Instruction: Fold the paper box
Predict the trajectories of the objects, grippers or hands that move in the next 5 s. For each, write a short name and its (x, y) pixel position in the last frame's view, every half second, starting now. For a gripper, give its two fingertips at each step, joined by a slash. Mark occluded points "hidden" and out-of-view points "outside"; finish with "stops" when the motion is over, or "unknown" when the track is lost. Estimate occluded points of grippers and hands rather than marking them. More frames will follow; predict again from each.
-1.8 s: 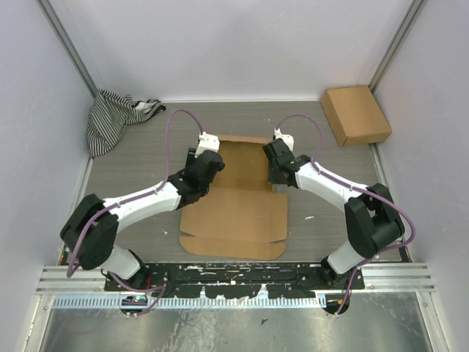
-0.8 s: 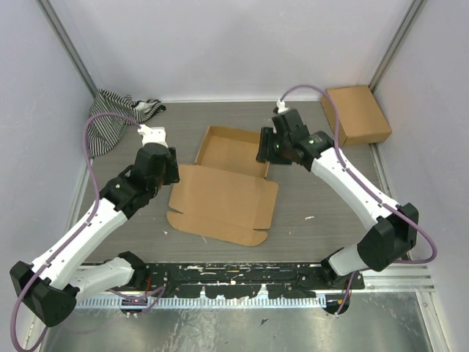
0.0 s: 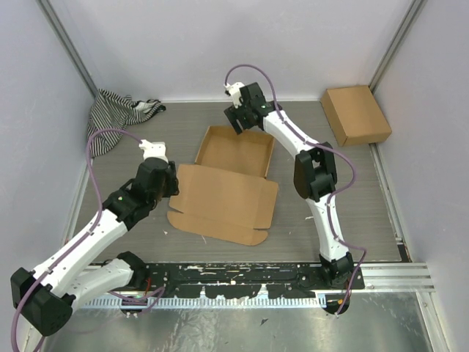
brown cardboard box: (226, 188) (224, 184) (213, 171) (215, 181) (211, 189) (210, 191) (210, 191) (210, 191) (217, 191) (225, 185) (229, 174)
robot's left gripper: (165, 180)/(176, 180) (169, 181)/(180, 181) (172, 182)/(182, 181) (174, 182)/(185, 181) (168, 188)/(183, 186) (158, 191)/(176, 184) (154, 187)/(167, 178) (158, 180)/(168, 173) (181, 166)/(189, 163) (186, 165)/(186, 165) (189, 151)/(189, 151)
robot's right gripper: (236, 129)/(250, 119) (229, 137)/(242, 125) (253, 137)/(254, 137) (270, 200)/(278, 201) (239, 188)/(260, 187) (250, 173)/(271, 173) (241, 155)/(258, 157) (244, 159)/(252, 160) (248, 161)/(252, 162) (257, 160)/(258, 160) (263, 146)/(264, 146)

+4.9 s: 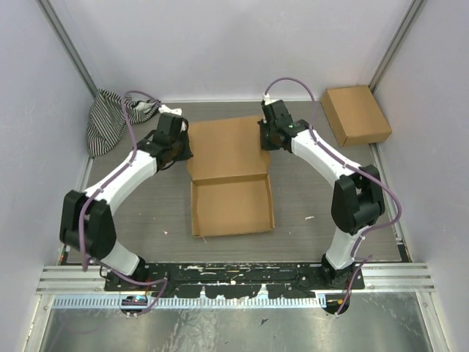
brown cardboard box: (229, 175) (229, 169) (231, 164) (233, 158) (234, 152) (237, 152) (236, 153) (234, 153) stops
robot's left gripper: (190, 153)/(190, 153) (188, 155)/(188, 155) (187, 151)/(187, 151) (188, 148)/(188, 148) (181, 132)/(193, 135) (177, 114)/(194, 118) (185, 113)/(204, 119) (188, 109)/(205, 115) (199, 114)/(199, 114) (195, 127)/(195, 127) (193, 128)/(193, 128)
robot's right gripper: (263, 147)/(263, 147) (257, 147)/(268, 145) (265, 143)/(275, 142) (274, 129)/(276, 129) (281, 134)/(282, 134) (286, 140)/(286, 140) (282, 138)/(282, 138) (280, 138)/(280, 138) (278, 138)/(279, 138) (278, 137)/(280, 137) (275, 143)/(276, 142)

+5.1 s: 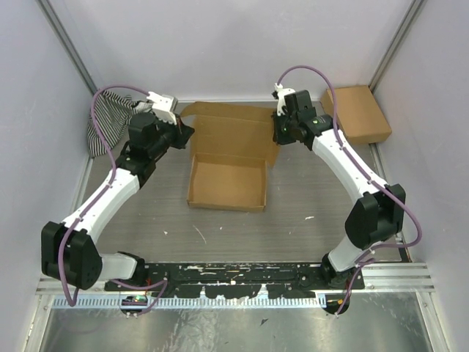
brown cardboard box: (231, 154) (229, 147) (231, 144) (234, 157) (235, 161) (237, 166) (237, 166) (236, 165) stops
robot's left gripper: (193, 129)/(193, 129) (193, 123)/(193, 123) (196, 125)/(196, 125) (196, 145)/(198, 146) (174, 168)/(185, 168) (178, 167)/(194, 164) (187, 175)/(201, 173) (196, 168)/(208, 166) (201, 157)/(214, 156) (183, 166)/(200, 164) (187, 180)/(203, 178)
robot's right gripper: (274, 139)/(275, 139) (267, 128)/(267, 128) (269, 126)/(269, 126) (271, 142)/(273, 142) (271, 176)/(281, 174) (256, 149)/(281, 148) (264, 158)/(282, 158) (260, 160)/(269, 160) (263, 160)/(274, 160) (270, 161)/(290, 163) (264, 182)/(282, 183)

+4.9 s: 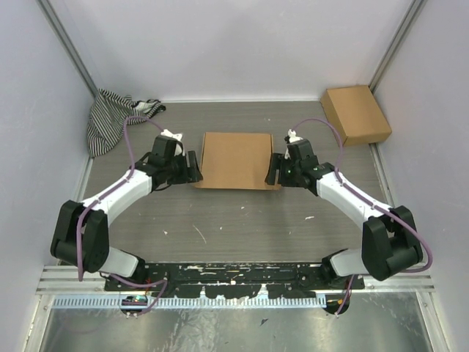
robot's left gripper: (186, 179)/(201, 177) (191, 183)/(206, 182) (193, 180)/(208, 178) (198, 184)/(209, 183) (199, 185)/(208, 184) (197, 188)/(206, 188) stops
robot's right gripper: (266, 181)/(284, 182) (261, 186)/(278, 187) (261, 186)/(276, 186) stops

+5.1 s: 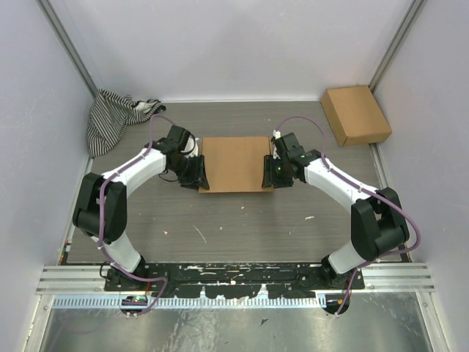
brown cardboard box: (236, 164) (236, 164) (235, 164) (235, 164) (235, 163) (235, 163) (236, 162) (237, 160) (236, 160) (236, 158) (238, 152)
robot's left gripper: (200, 189)/(208, 188) (200, 188)/(208, 187) (200, 189)/(209, 188) (201, 189)/(209, 188) (200, 188)/(208, 187) (198, 188)/(206, 188) (200, 187)/(207, 186) (198, 184)/(205, 183) (214, 133)/(222, 132) (236, 145)/(243, 145) (242, 144)/(246, 144)
robot's right gripper: (263, 186)/(273, 186) (263, 186)/(274, 186) (263, 186)/(273, 186) (263, 185)/(274, 184) (262, 180)/(274, 179) (267, 184)/(277, 184) (269, 185)/(276, 185) (274, 185)/(275, 185) (273, 186)/(273, 186) (269, 185)/(269, 185) (258, 165)/(258, 165)

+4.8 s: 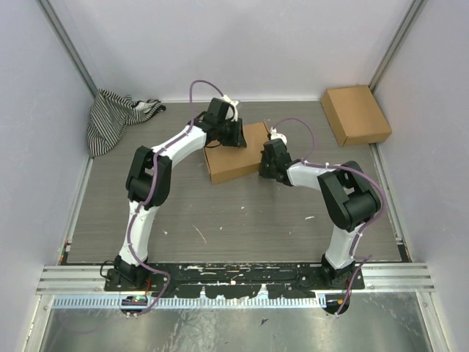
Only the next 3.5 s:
brown cardboard box: (237, 153) (241, 151) (237, 155) (236, 156) (245, 147) (269, 124) (283, 114) (283, 114)
robot's left gripper: (241, 146)/(246, 146) (245, 146)/(248, 146) (240, 151)/(248, 152) (199, 159)/(213, 157) (203, 169)/(216, 166) (238, 137)/(248, 132) (221, 121)/(235, 116) (172, 163)/(195, 159)
robot's right gripper: (261, 171)/(261, 171) (251, 171)/(251, 171) (234, 179)/(234, 179) (255, 164)/(268, 165) (289, 160)/(304, 164) (295, 161)/(310, 166) (291, 160)/(306, 164) (276, 162)/(298, 165)

